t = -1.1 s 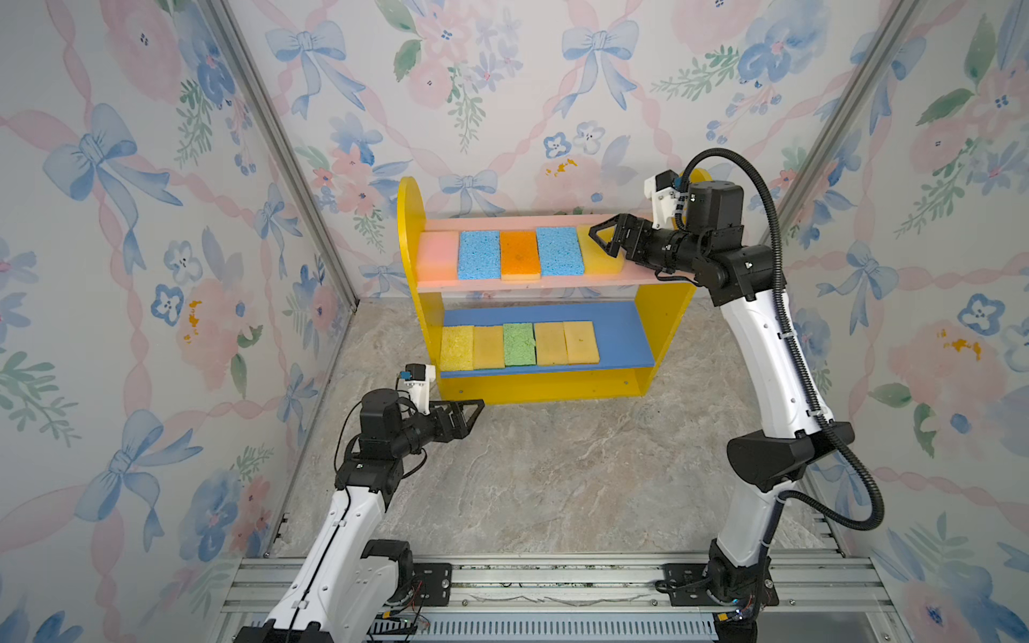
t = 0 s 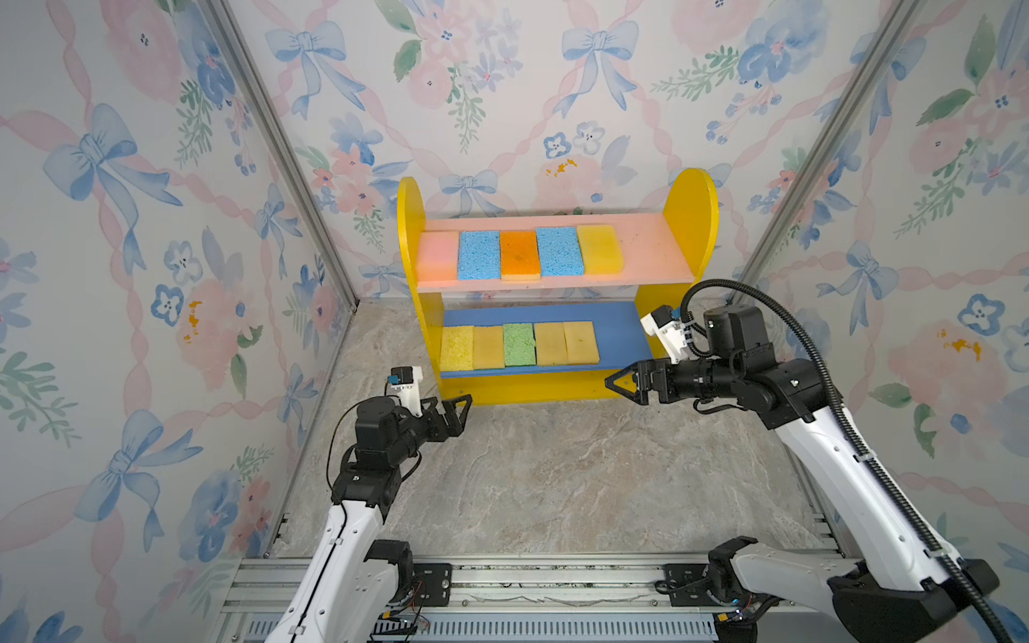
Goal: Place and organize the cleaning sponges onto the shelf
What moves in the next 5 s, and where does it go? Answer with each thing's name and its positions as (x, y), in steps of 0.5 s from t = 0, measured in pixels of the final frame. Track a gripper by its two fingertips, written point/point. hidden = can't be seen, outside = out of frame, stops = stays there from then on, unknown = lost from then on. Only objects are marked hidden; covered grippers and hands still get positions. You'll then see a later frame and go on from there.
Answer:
robot's left gripper: (436, 400)/(470, 398) (406, 404)/(445, 396) (397, 405)/(438, 395) (348, 404)/(395, 384) (330, 374)/(374, 353) (333, 381)/(374, 359) (358, 385)/(398, 368) (371, 387)/(411, 373) (384, 383)/(423, 374) (391, 400)/(433, 393) (390, 393)/(432, 385)
robot's right gripper: (607, 382)/(633, 378) (661, 392)/(701, 397) (669, 388)/(709, 392) (698, 364)/(743, 373) (738, 298)/(780, 315) (718, 322)/(756, 337) (680, 357)/(716, 367) (670, 374)/(704, 383) (667, 374)/(702, 383) (659, 377)/(692, 384) (662, 381)/(695, 387)

